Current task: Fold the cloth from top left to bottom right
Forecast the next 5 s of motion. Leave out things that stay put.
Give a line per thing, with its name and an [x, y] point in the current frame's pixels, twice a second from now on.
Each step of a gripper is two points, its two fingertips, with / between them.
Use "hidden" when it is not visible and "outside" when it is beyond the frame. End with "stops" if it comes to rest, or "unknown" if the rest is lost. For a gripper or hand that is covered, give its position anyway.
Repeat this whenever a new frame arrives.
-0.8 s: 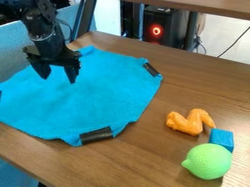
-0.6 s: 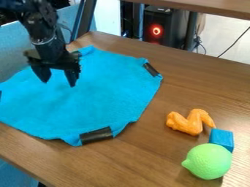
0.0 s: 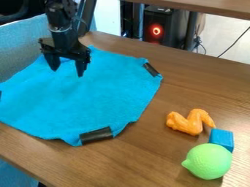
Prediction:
blue cloth with black tape: [79, 94] [79, 94] [79, 94] [79, 94] [79, 94] [79, 94] [77, 94] [75, 102] [73, 110] [71, 118] [67, 127]
black robot gripper: [54, 71]/[80, 77] [63, 60]/[87, 68] [66, 56]/[89, 64] [69, 52]/[91, 60] [68, 53]/[89, 60] [69, 55]/[87, 61] [75, 57]/[81, 59] [73, 58]/[78, 60] [72, 70]/[77, 72] [71, 97]/[74, 99] [64, 119]/[68, 122]

